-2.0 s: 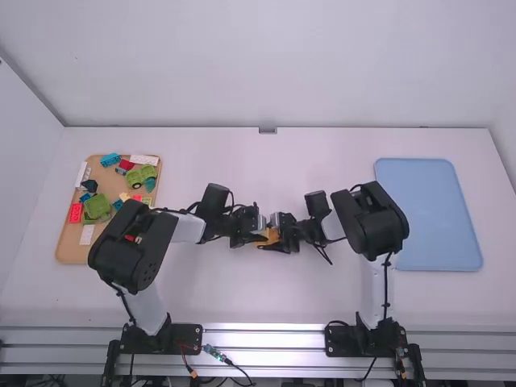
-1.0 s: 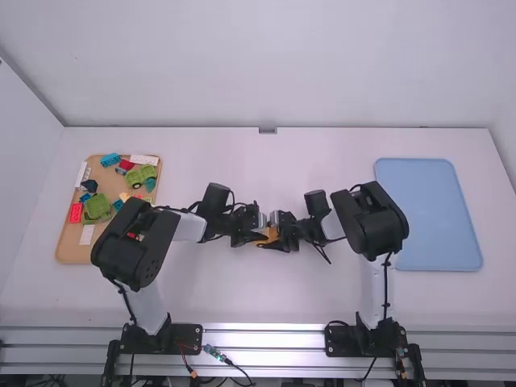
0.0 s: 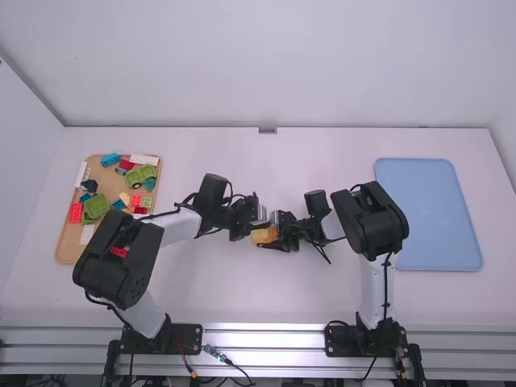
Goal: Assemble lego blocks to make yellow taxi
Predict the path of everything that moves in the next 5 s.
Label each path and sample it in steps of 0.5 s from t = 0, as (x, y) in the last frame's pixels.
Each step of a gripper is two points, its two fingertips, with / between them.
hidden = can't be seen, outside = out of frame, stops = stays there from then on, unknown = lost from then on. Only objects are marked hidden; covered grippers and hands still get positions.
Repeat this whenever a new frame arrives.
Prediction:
robot's left gripper: (267, 224)/(267, 225) (264, 230)/(264, 230) (266, 231)/(266, 231) (269, 231)/(269, 231) (267, 230)/(267, 230) (247, 236)/(247, 236) (248, 223)/(248, 223) (261, 228)/(261, 228) (263, 230)/(263, 230) (241, 208)/(244, 223) (212, 175)/(224, 205)

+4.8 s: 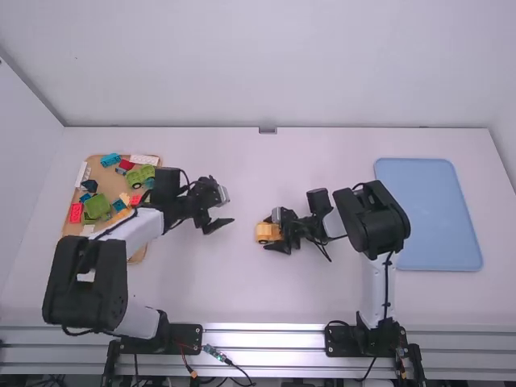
robot's left gripper: (224, 190)/(234, 220) (204, 169)/(218, 199) (185, 157)/(205, 184) (165, 166)/(194, 181) (115, 173)/(146, 164) (122, 186)/(147, 174) (114, 195)/(136, 181) (120, 191)/(141, 176) (122, 197)/(140, 185) (121, 200)/(139, 187) (119, 203)/(136, 190)
robot's right gripper: (264, 246)/(264, 222) (274, 247)/(278, 220) (303, 219)/(322, 195) (316, 194)/(343, 177) (311, 181)/(338, 164) stops

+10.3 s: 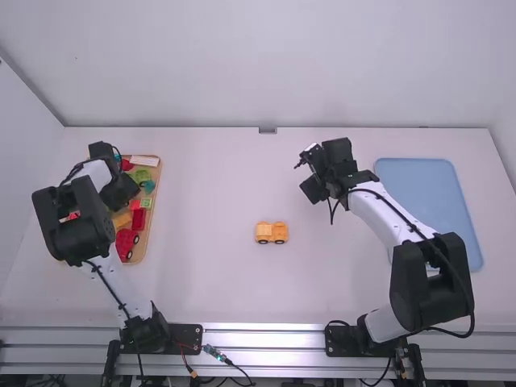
robot's left gripper: (120, 206)/(133, 196) (125, 204)/(136, 195) (123, 203)/(135, 195) (126, 202)/(133, 197) (125, 204)/(135, 197) (128, 202)/(133, 199) (128, 200)/(133, 197) (135, 166)/(141, 164) (213, 176)/(218, 181) (234, 195)/(237, 201) (243, 190)/(246, 196)
robot's right gripper: (308, 186)/(333, 165) (308, 186)/(333, 165) (308, 187)/(334, 167) (308, 187)/(333, 167) (308, 187)/(334, 167) (306, 186)/(332, 166) (297, 183)/(323, 164) (287, 179)/(313, 163) (277, 178)/(300, 166) (265, 190)/(281, 179) (255, 195)/(268, 183)

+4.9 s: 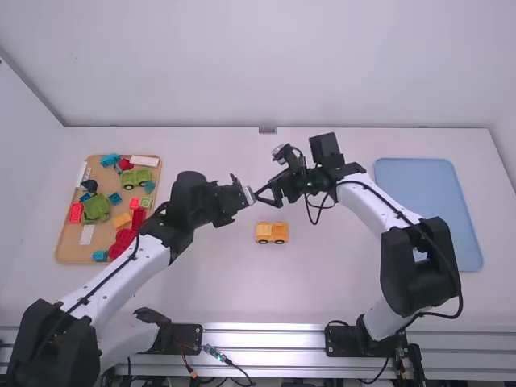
small yellow brick: hidden hidden hidden hidden hidden hidden (266, 188) (271, 194) stops
robot's left gripper: (241, 190)/(244, 196) (246, 187)/(249, 194) (252, 187)/(254, 193) (255, 187)/(258, 193) (253, 185)/(256, 192) (250, 177)/(260, 198) (237, 171)/(256, 201) (243, 172)/(256, 207) (255, 183)/(255, 213) (269, 176)/(266, 207) (265, 180)/(266, 209)
robot's right gripper: (255, 196)/(269, 183) (253, 196)/(263, 184) (252, 193)/(263, 182) (250, 192)/(258, 184) (252, 191)/(256, 186) (252, 191)/(256, 187) (264, 187)/(268, 183) (272, 194)/(276, 188) (273, 202)/(274, 194) stops

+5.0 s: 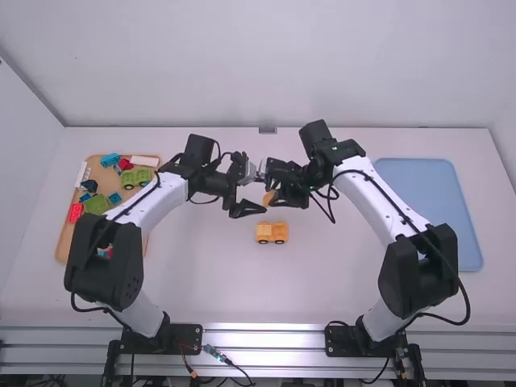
small yellow brick: (269, 198) (268, 198) (267, 199) (267, 199) (267, 199) (267, 198) (267, 191) (269, 182) (275, 177) (275, 171) (276, 171)
robot's left gripper: (265, 180)/(266, 209) (267, 185)/(267, 213) (268, 190)/(267, 213) (268, 191)/(267, 210) (268, 197)/(268, 205) (268, 197)/(268, 205) (261, 185)/(260, 193) (272, 180)/(271, 188) (276, 171)/(275, 180) stops
robot's right gripper: (270, 203)/(271, 193) (269, 203)/(269, 193) (268, 203)/(268, 194) (268, 205)/(268, 195) (269, 204)/(268, 195) (268, 208)/(268, 190) (282, 192)/(282, 169) (282, 193)/(280, 166) (279, 187)/(276, 165) (279, 182)/(277, 163) (277, 179)/(276, 165)

